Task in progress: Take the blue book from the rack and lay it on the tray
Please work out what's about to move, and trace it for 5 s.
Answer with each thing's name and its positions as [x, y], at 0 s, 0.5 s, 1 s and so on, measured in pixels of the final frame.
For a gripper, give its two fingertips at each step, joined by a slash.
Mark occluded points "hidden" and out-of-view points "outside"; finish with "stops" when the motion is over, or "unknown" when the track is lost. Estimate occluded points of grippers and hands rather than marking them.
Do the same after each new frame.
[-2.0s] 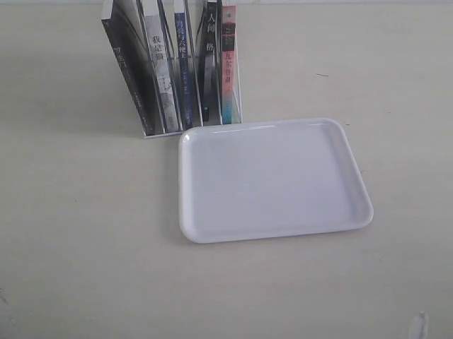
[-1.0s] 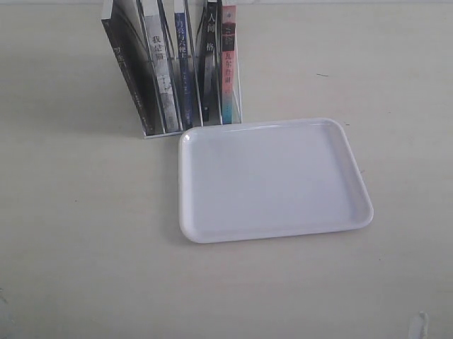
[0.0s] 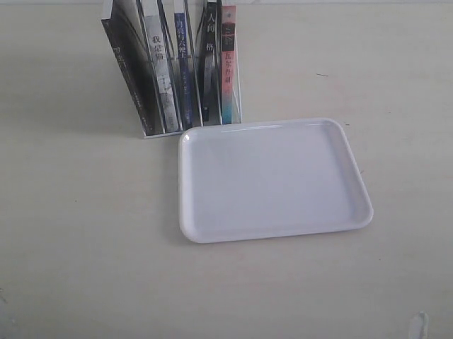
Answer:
grey-white book: [161, 64] [161, 64] [161, 64] [161, 64] [164, 64] [163, 55] [160, 37] [160, 36] [162, 50] [163, 61] [163, 63]

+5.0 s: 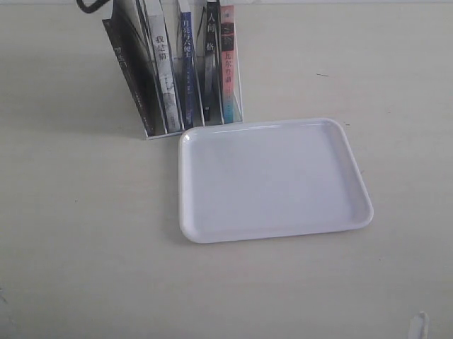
black book: [132, 62] [134, 64] [137, 65] [136, 64] [132, 47] [130, 38] [133, 52] [136, 66] stops

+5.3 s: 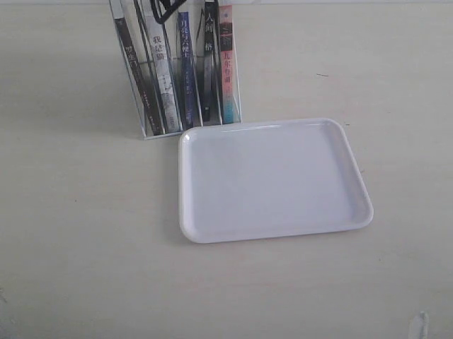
blue book: [186, 62] [186, 62] [187, 61] [187, 25] [188, 16] [188, 8] hidden hidden [416, 24] [361, 68] [325, 97]
black robot gripper: outside outside [175, 8]/[189, 7] outside outside outside outside outside outside [351, 29]/[368, 26] [308, 72]/[323, 66]

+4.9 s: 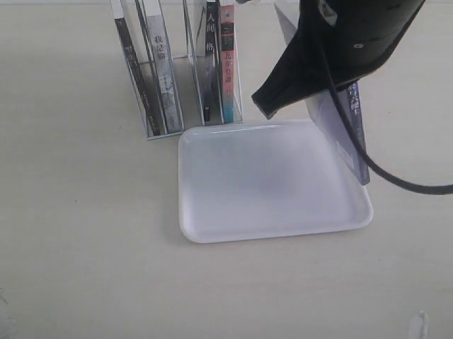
blue book: [327, 93] [316, 110] [305, 127] [289, 154] [277, 172] [273, 178] stops
black robot gripper: [311, 67]/[327, 61] [294, 91]/[307, 83] [276, 115]/[287, 105] [256, 149]/[263, 137] [238, 162]/[245, 138] outside outside outside outside outside outside

